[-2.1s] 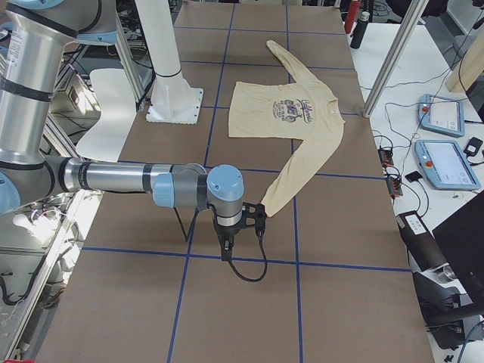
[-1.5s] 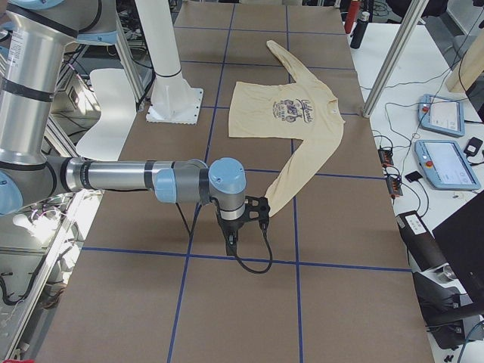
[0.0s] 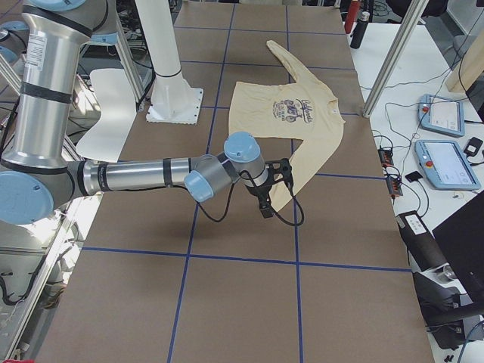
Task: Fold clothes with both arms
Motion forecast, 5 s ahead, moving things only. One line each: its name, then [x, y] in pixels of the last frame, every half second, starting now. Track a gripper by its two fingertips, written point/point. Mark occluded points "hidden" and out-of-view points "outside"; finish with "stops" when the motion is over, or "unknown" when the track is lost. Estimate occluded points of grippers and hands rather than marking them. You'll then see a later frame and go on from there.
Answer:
cream long-sleeve shirt: [292, 120] [292, 120] [292, 120] [292, 120] [292, 120] [292, 120] [292, 120] [292, 119] [292, 116] [292, 112] [291, 110]
robot's right gripper: [267, 190]/[270, 214] [271, 190]/[274, 210] [270, 203]/[272, 219] [270, 207]/[272, 218] [272, 209]/[273, 219] [270, 213]/[270, 218] [270, 214]/[270, 214] [272, 206]/[272, 207] [284, 164]/[284, 165] [304, 108]/[304, 108] [312, 69]/[312, 69]

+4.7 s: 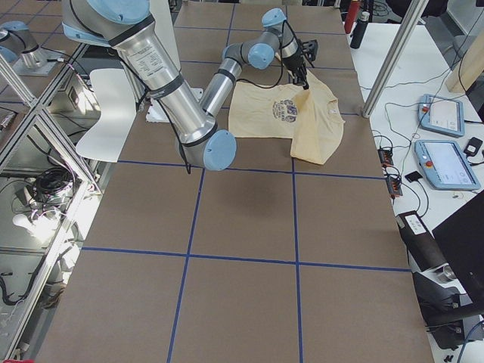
robot's left gripper: outside outside outside outside outside outside/[274, 6] [277, 18]/[270, 25] [276, 30]/[270, 37] [271, 39]/[267, 44] stops
robot's right gripper: [307, 90]/[307, 90] [314, 55]/[314, 55] [311, 36]/[308, 40] [313, 26]/[306, 38] [311, 45]/[306, 56] [304, 82]/[304, 96] [293, 119]/[297, 136] [283, 147]/[287, 167] stops

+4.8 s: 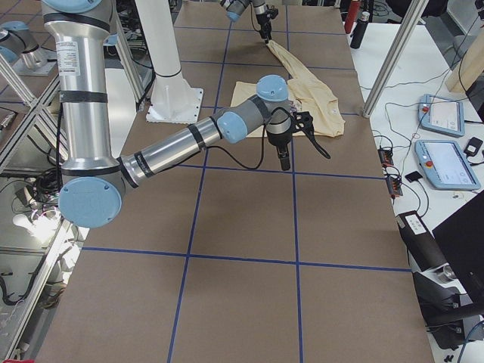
robot's left gripper: [270, 41]/[267, 45] [270, 42]/[267, 45] [270, 43]/[268, 46] [269, 45]/[269, 45] [268, 46]/[268, 46] [285, 50]/[285, 50] [303, 56]/[303, 56] [301, 89]/[301, 90] [291, 109]/[291, 113] [284, 100]/[285, 109] [267, 80]/[266, 87]
robot's right gripper: [281, 149]/[286, 169] [282, 150]/[286, 170] [282, 150]/[286, 170] [282, 150]/[286, 170] [282, 150]/[286, 170] [282, 150]/[286, 170] [282, 150]/[286, 170] [282, 151]/[286, 171] [282, 151]/[286, 171] [283, 135]/[284, 154] [266, 116]/[264, 134]

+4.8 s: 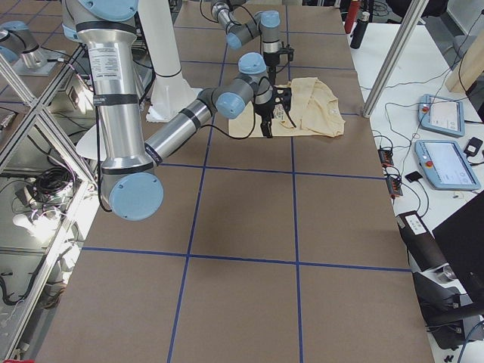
robot's left gripper: [274, 86]/[274, 94] [255, 74]/[252, 81] [245, 77]/[243, 84] [242, 79]/[241, 85] [241, 81]/[240, 86] [240, 83]/[239, 87] [237, 85]/[237, 86] stops
robot's right gripper: [273, 121]/[272, 139] [253, 114]/[250, 130] [246, 114]/[243, 130] [246, 114]/[242, 130] [246, 115]/[242, 130] [246, 115]/[242, 130] [245, 116]/[241, 132] [238, 120]/[234, 134] [232, 127]/[230, 134] [232, 130]/[231, 135] [233, 133]/[232, 139]

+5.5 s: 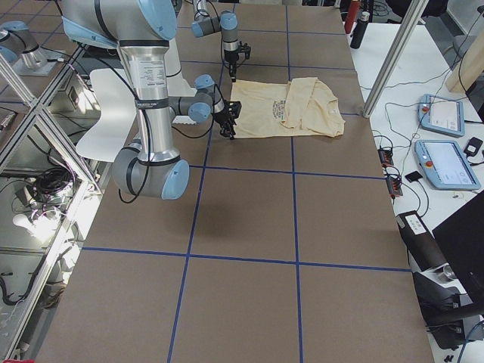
cream long-sleeve shirt: [286, 110] [279, 106] [271, 102] [266, 102] [262, 105] stops
robot's left gripper: [234, 83]/[234, 83] [234, 83]/[234, 83] [228, 71]/[228, 71] [209, 43]/[209, 43] [224, 58]/[224, 58] [252, 54]/[252, 55] [268, 71]/[268, 71] [271, 78]/[271, 78] [267, 67]/[266, 75] [245, 74]/[243, 82] [239, 80]/[238, 86]
robot's right gripper: [234, 135]/[233, 140] [234, 135]/[234, 135] [230, 123]/[230, 123] [206, 101]/[206, 101] [228, 101]/[228, 101] [267, 99]/[267, 99] [286, 114]/[286, 114] [290, 121]/[289, 122] [292, 113]/[290, 123] stops

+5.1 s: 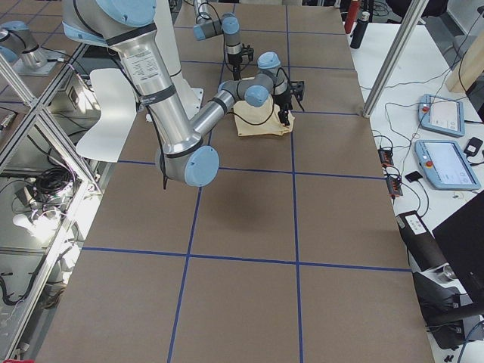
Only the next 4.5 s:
cream long-sleeve shirt: [262, 108] [262, 107] [261, 106] [269, 102] [284, 94] [295, 89] stops
robot's left gripper: [239, 81]/[238, 87] [237, 84]/[236, 89] [237, 86]/[237, 86] [260, 74]/[260, 75] [307, 68]/[307, 68] [326, 66]/[324, 71] [318, 59]/[313, 68] stops
robot's right gripper: [290, 111]/[288, 125] [291, 111]/[288, 125] [290, 111]/[288, 125] [290, 111]/[288, 126] [290, 111]/[288, 125] [291, 109]/[288, 124] [294, 96]/[289, 109] [284, 91]/[279, 102] [277, 98]/[275, 103] [274, 101]/[272, 105]

